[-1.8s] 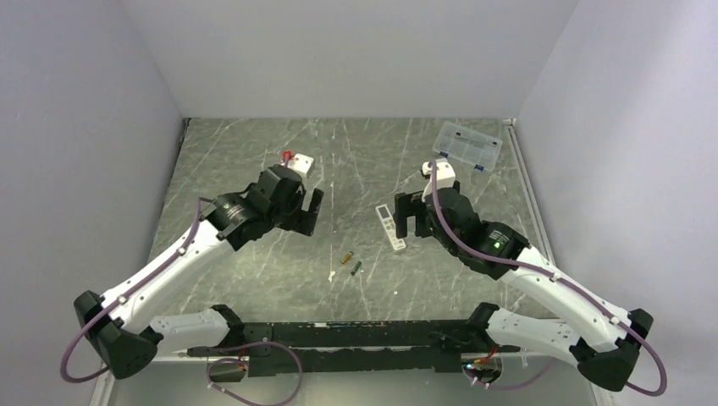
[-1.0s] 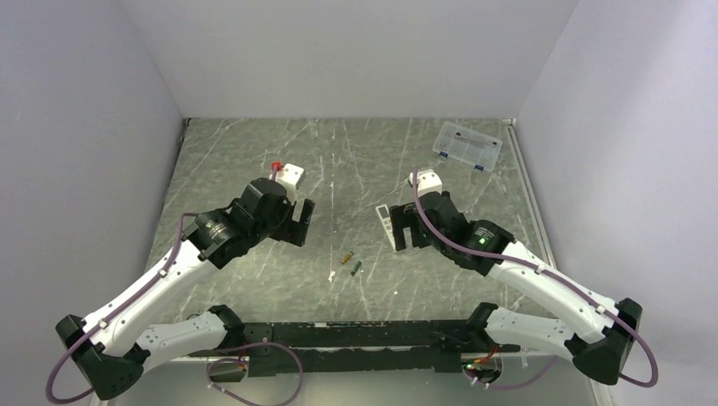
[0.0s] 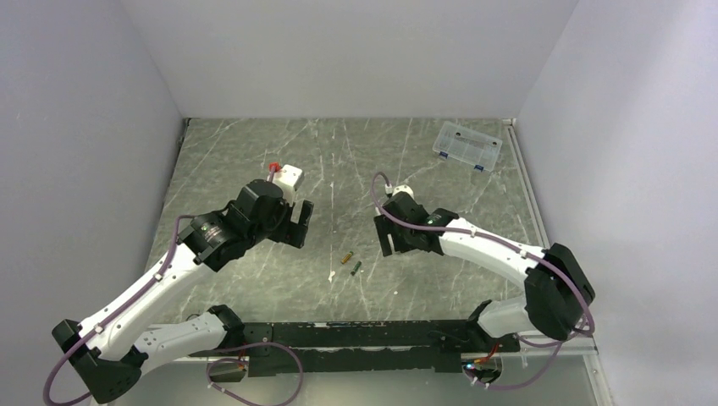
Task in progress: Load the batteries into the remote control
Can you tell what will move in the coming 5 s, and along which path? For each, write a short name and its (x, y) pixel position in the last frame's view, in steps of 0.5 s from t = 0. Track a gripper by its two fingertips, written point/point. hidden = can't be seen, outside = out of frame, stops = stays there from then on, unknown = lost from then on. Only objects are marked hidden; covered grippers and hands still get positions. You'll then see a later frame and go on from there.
white remote control: (390, 228) (390, 228) (390, 228) (390, 228) (390, 228) (390, 228) (386, 230) (373, 238) (362, 252) (357, 263) (356, 269)
robot's left gripper: (273, 215)/(306, 228) (273, 215)/(306, 228) (273, 216)/(306, 229) (273, 216)/(306, 229) (273, 216)/(306, 229) (274, 217)/(307, 230) (286, 223)/(318, 233) (304, 234)/(332, 239) (314, 239)/(337, 244) (321, 246)/(338, 255) (332, 248)/(341, 258)
robot's right gripper: (386, 248)/(412, 240) (389, 246)/(410, 240) (386, 241)/(404, 237) (387, 240)/(402, 236) (389, 239)/(400, 237) (389, 238)/(400, 235) (387, 243)/(398, 240) (377, 252)/(386, 247) (369, 267)/(374, 261) (366, 279)/(368, 273) (363, 284)/(362, 279)

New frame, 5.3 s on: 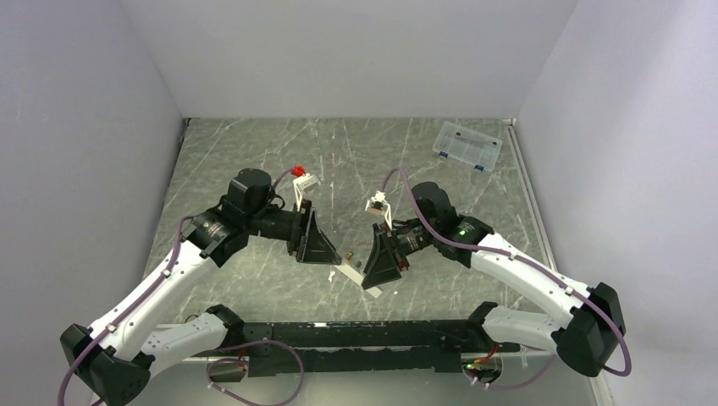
white remote control: (356, 274) (356, 274) (356, 274) (355, 274) (351, 264) (344, 256) (338, 253) (338, 253) (338, 251) (341, 255) (342, 259)
robot's left gripper: (335, 251)/(341, 260) (337, 255)/(340, 261) (337, 256)/(339, 261) (338, 257)/(340, 261) (336, 251)/(340, 252) (328, 249)/(332, 244) stops
robot's right gripper: (363, 285)/(362, 279) (363, 285)/(361, 279) (363, 285)/(361, 279) (365, 283)/(363, 271) (369, 270)/(374, 250) (363, 269)/(369, 245) (355, 265)/(363, 240) (355, 262)/(359, 247) (355, 260)/(357, 254) (358, 265)/(359, 259) (361, 265)/(362, 260)

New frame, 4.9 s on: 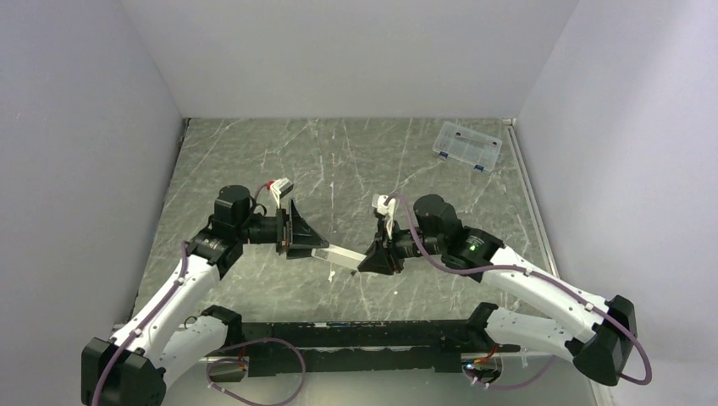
white remote control: (342, 258) (342, 260) (338, 259) (336, 259) (335, 259) (334, 259) (331, 256) (330, 252) (328, 247) (327, 241) (326, 240)
white battery cover: (358, 265) (360, 266) (357, 265) (356, 265) (355, 265) (354, 265) (352, 262) (351, 257) (350, 250) (349, 243) (349, 241)
robot's left gripper: (322, 252)/(328, 244) (320, 250)/(326, 248) (320, 251)/(323, 250) (320, 253)/(321, 254) (320, 253)/(321, 254) (320, 253)/(320, 254) (319, 251)/(320, 252) (318, 249)/(320, 249) (316, 243)/(318, 244) stops
robot's right gripper: (359, 267)/(360, 262) (357, 267)/(357, 264) (351, 266)/(351, 264) (350, 266)/(349, 264) (349, 267)/(348, 265) (347, 267)/(347, 266) (349, 269)/(348, 264) (359, 261)/(362, 252) (364, 251)/(371, 245) (361, 239)/(368, 236) (356, 236)/(362, 235)

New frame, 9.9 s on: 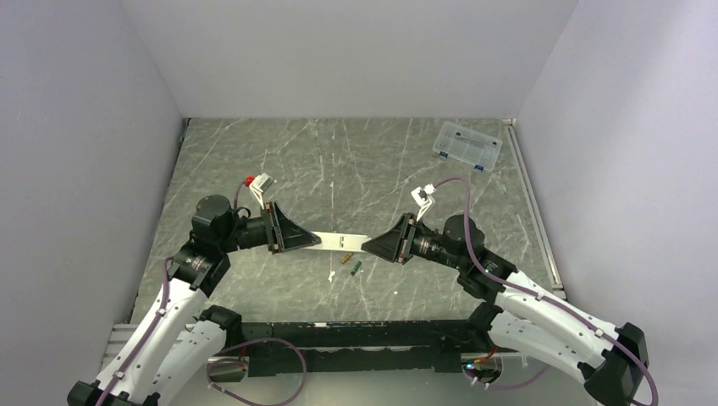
white battery cover: (357, 242) (358, 241) (361, 240) (368, 239) (381, 234) (394, 226) (397, 228) (401, 221) stops
robot's right gripper: (362, 245)/(366, 244) (365, 244)/(366, 244) (369, 243)/(370, 243) (375, 244)/(375, 244) (388, 236)/(388, 236) (397, 227)/(398, 227) (399, 228)/(400, 228) (405, 222)/(405, 222) stops

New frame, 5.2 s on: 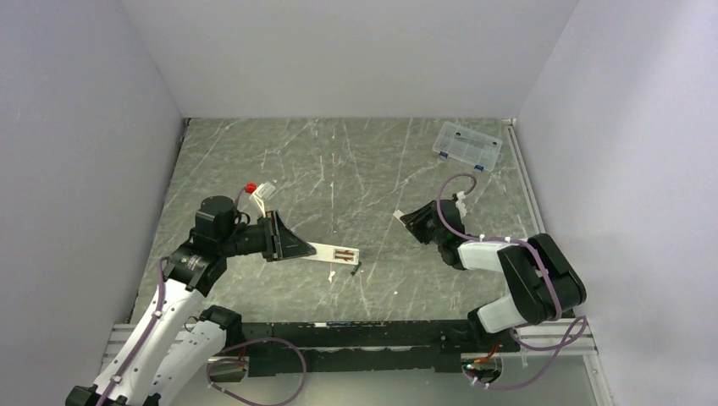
white remote control: (325, 252) (325, 252) (327, 255) (329, 260) (330, 271) (332, 283) (333, 287) stops
robot's left gripper: (312, 250)/(314, 250) (312, 250)/(314, 250) (312, 251)/(314, 250) (315, 258)/(317, 257) (322, 271)/(325, 269) (323, 279)/(326, 277) (323, 282)/(327, 279) (322, 283)/(328, 278) (314, 287)/(327, 279) (308, 291)/(323, 283) (306, 292)/(321, 284)
robot's right gripper: (402, 217)/(407, 223) (403, 216)/(408, 222) (406, 213)/(412, 220) (408, 219)/(415, 224) (406, 224)/(414, 227) (392, 237)/(401, 238) (388, 242)/(398, 243) (387, 243)/(397, 243) (388, 242)/(398, 243) (388, 243)/(399, 244) (380, 252)/(392, 252)

